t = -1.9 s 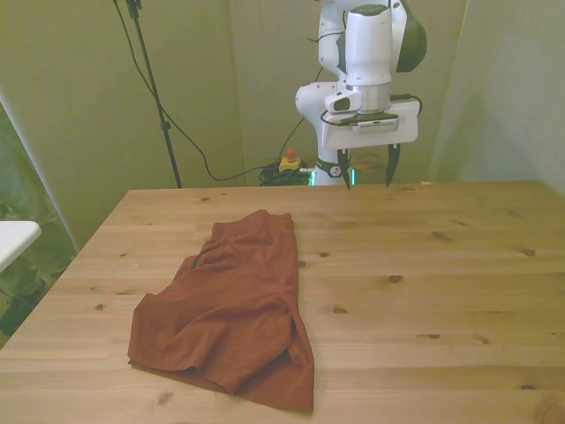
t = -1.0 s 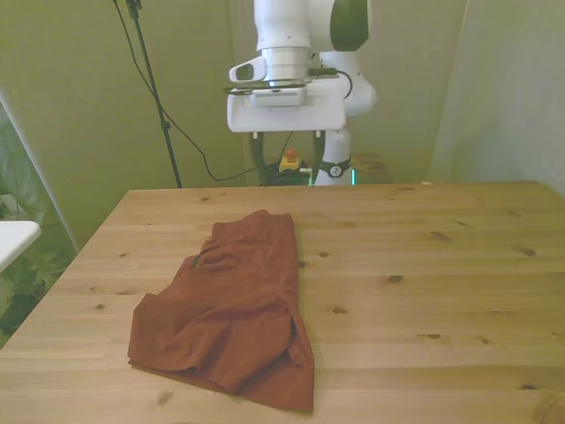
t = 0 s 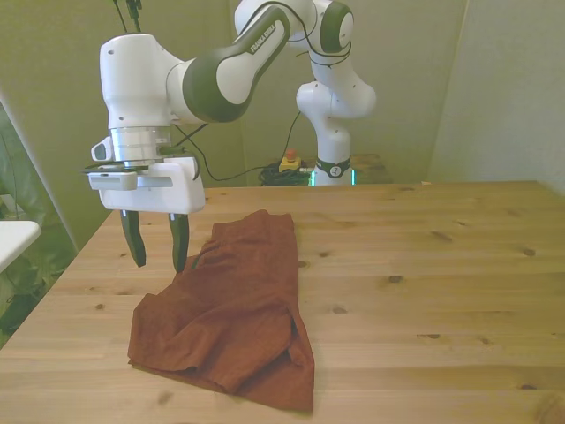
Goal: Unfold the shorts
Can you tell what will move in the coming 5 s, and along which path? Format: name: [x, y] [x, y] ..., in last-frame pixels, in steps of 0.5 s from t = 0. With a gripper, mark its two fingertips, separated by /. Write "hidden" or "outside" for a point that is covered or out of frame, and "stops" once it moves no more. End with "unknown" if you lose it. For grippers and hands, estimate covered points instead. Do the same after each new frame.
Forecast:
rust-brown shorts: [234, 314] [234, 314] [234, 314] [234, 314] [235, 314] [235, 314] [243, 315] [251, 315] [271, 316] [285, 317] [289, 318]
gripper: [148, 259]/[183, 265] [138, 285]/[169, 294] [142, 302]/[172, 311] [154, 311]/[175, 317] [162, 312]/[171, 315] [169, 303]/[169, 303] [235, 260]/[235, 260] [335, 230]/[335, 230] [405, 241]/[405, 241] [435, 272]/[435, 272] [456, 277]/[464, 276]

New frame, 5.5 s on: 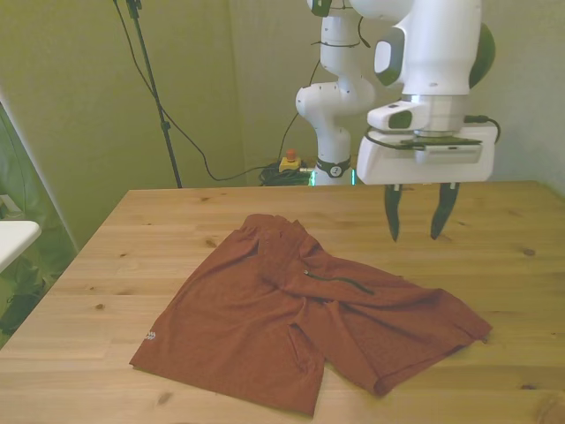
rust-brown shorts: [293, 320] [293, 320] [293, 320] [293, 320] [293, 320] [293, 320] [293, 320] [295, 318] [298, 312] [317, 298] [325, 292]
gripper: [407, 241]/[437, 239] [309, 212]/[354, 214] [266, 227]/[310, 230] [243, 263]/[285, 253] [250, 278]/[289, 262] [260, 283]/[297, 265] [269, 281]/[295, 268] [283, 266]/[291, 263] [340, 220]/[340, 220] [377, 200]/[377, 200] [384, 212]/[384, 212]

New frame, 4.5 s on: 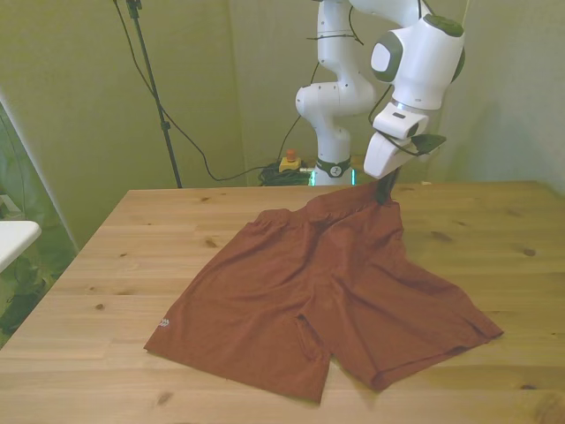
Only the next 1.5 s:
gripper: [377, 200]/[377, 200] [384, 212]/[384, 212] [386, 220]/[386, 220] [389, 221]/[394, 216]

